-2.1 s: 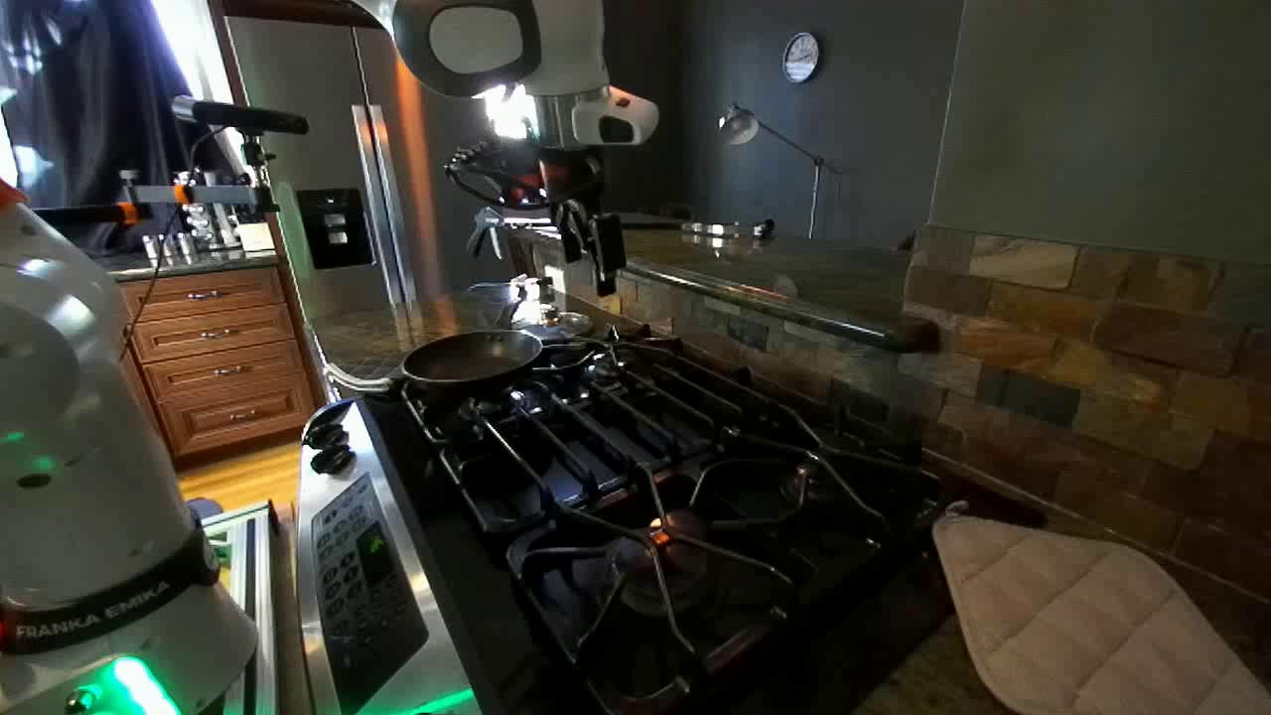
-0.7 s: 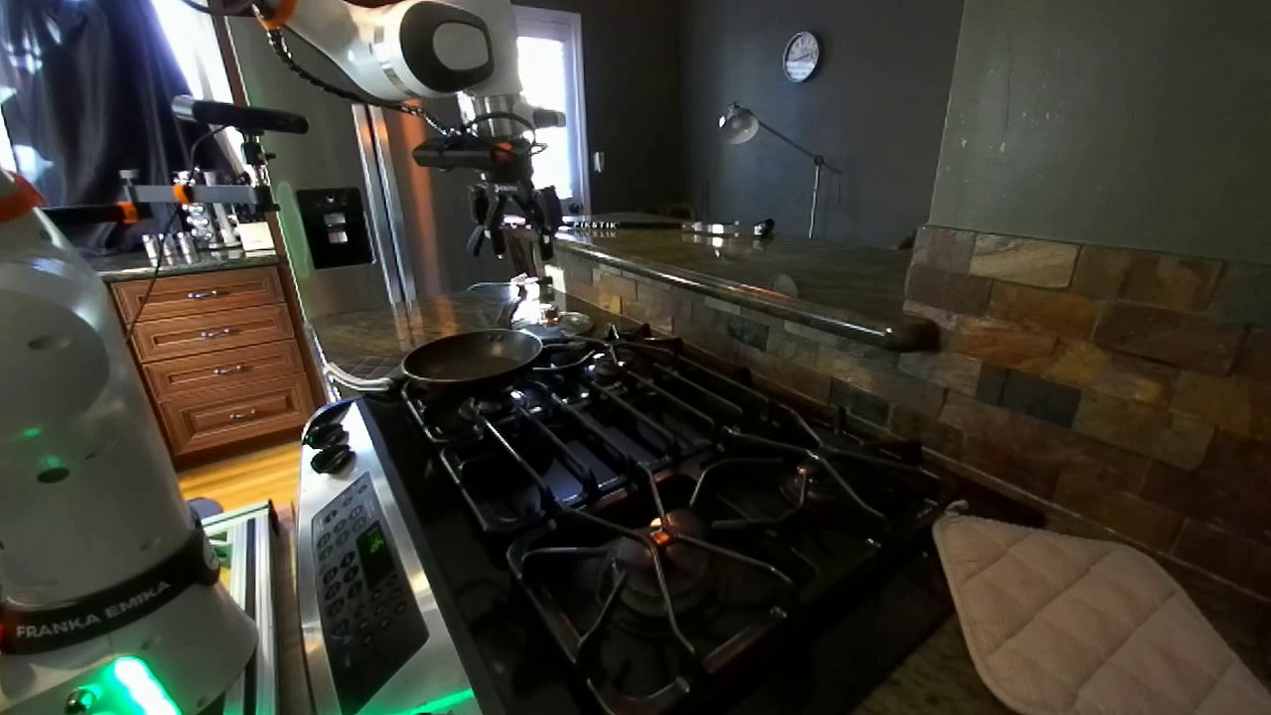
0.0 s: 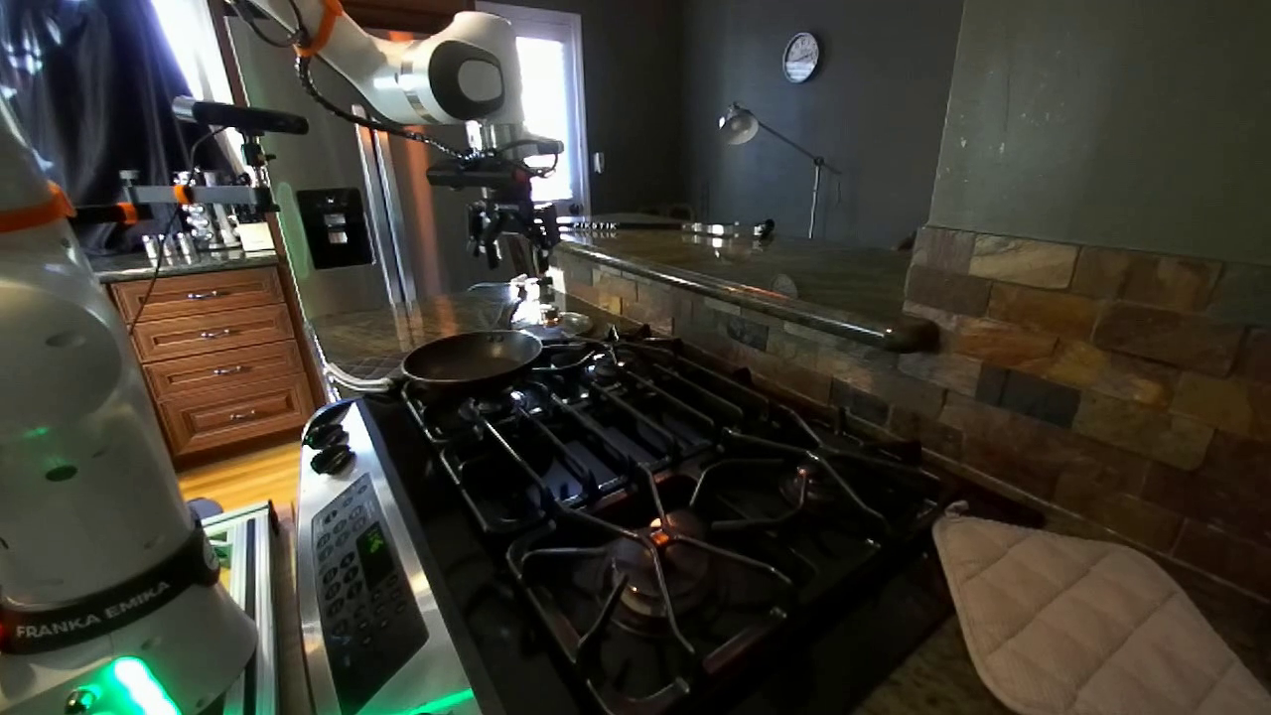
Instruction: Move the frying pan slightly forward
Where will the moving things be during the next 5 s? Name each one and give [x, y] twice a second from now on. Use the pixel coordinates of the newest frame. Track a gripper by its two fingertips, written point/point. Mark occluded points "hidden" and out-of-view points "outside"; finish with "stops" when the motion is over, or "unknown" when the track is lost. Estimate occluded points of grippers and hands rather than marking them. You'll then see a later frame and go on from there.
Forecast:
black frying pan: [475, 357] [475, 357] [475, 357] [475, 357] [475, 357] [475, 357] [475, 357] [474, 357] [475, 357] [492, 355] [526, 348]
gripper: [545, 270]/[498, 267] [534, 273]/[486, 274] [537, 291]/[490, 292] [531, 309]/[483, 306] [528, 315]/[479, 310] [528, 322]/[480, 316] [521, 328]/[488, 324] [518, 329]/[494, 326] [515, 329]/[499, 327] [524, 327]/[508, 326] [543, 315]/[527, 315]

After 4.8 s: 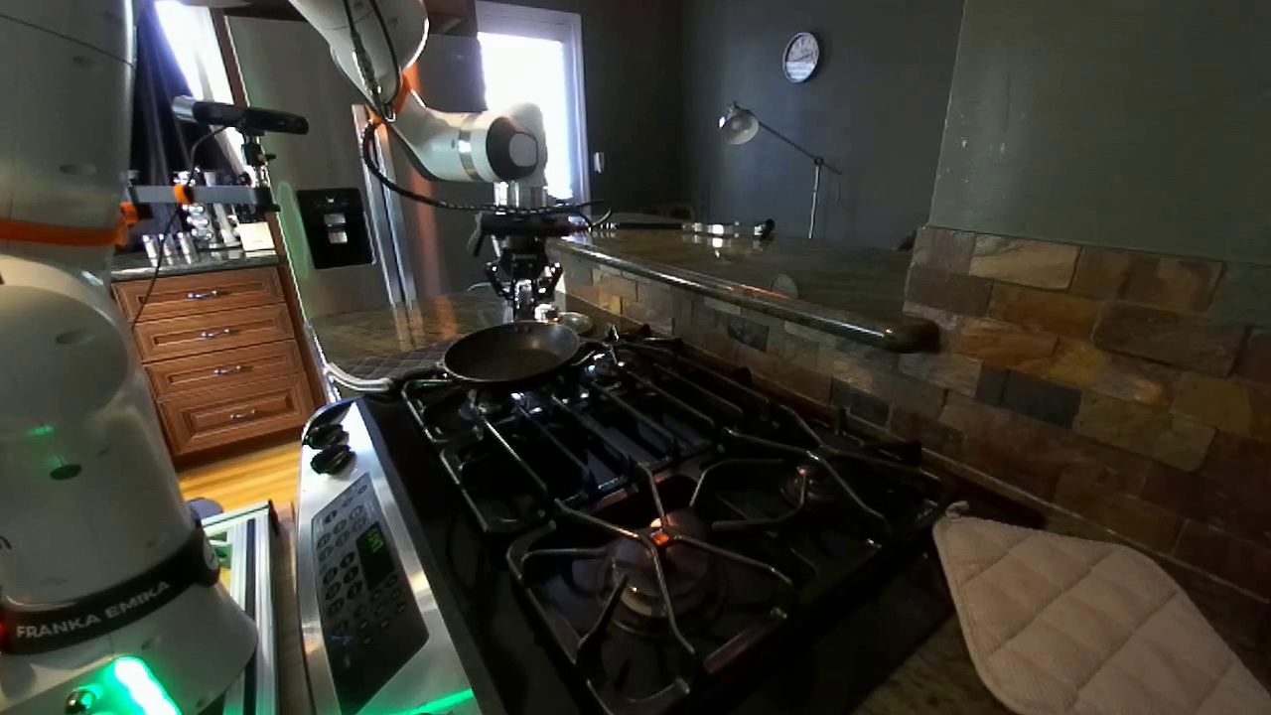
black frying pan: [512, 352] [543, 343] [558, 340] [570, 336] [572, 335] [588, 329] [593, 324] stops
gripper: [536, 318]/[520, 319] [552, 315]/[536, 315] [558, 315]/[543, 316] [565, 311]/[551, 313] [566, 311]/[552, 312] [572, 306]/[559, 309] [573, 306]/[560, 309] [579, 303]/[560, 307] [590, 291]/[553, 301] [589, 278]/[552, 288] [587, 263]/[543, 272]

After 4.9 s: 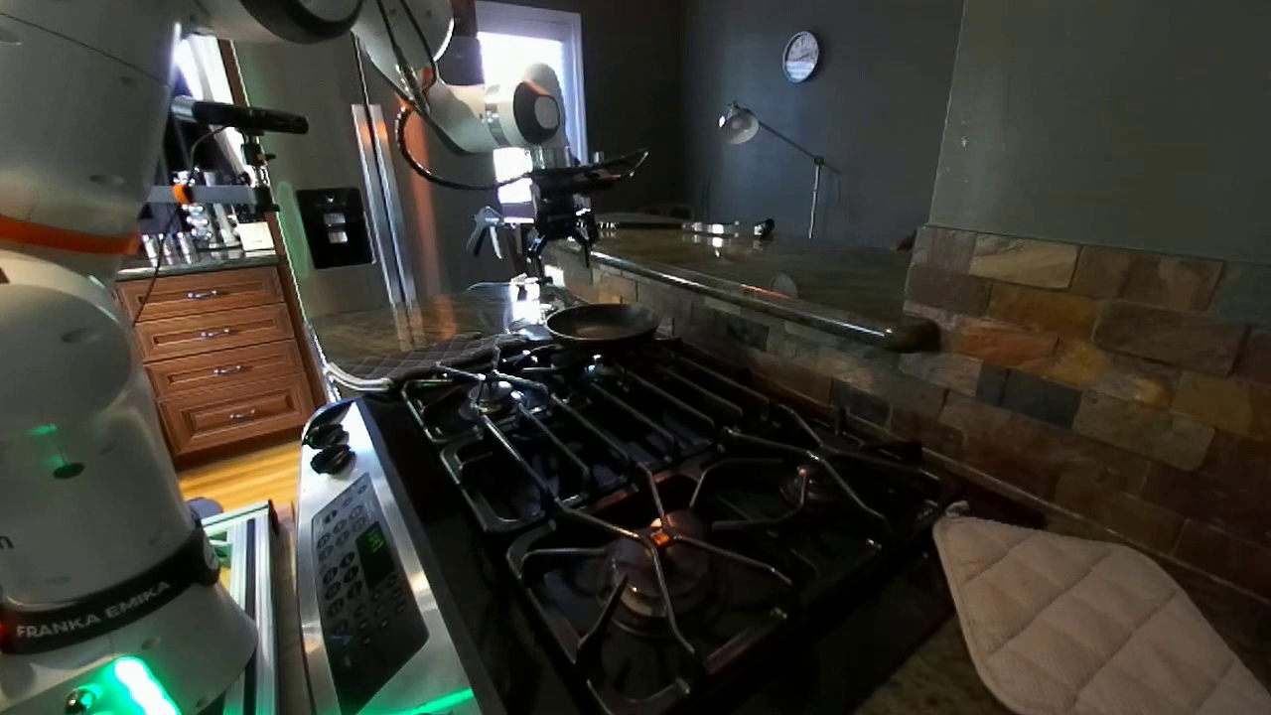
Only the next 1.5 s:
gripper: [587, 266]/[545, 276] [591, 255]/[540, 265] [590, 246]/[536, 258] [588, 240]/[535, 253]

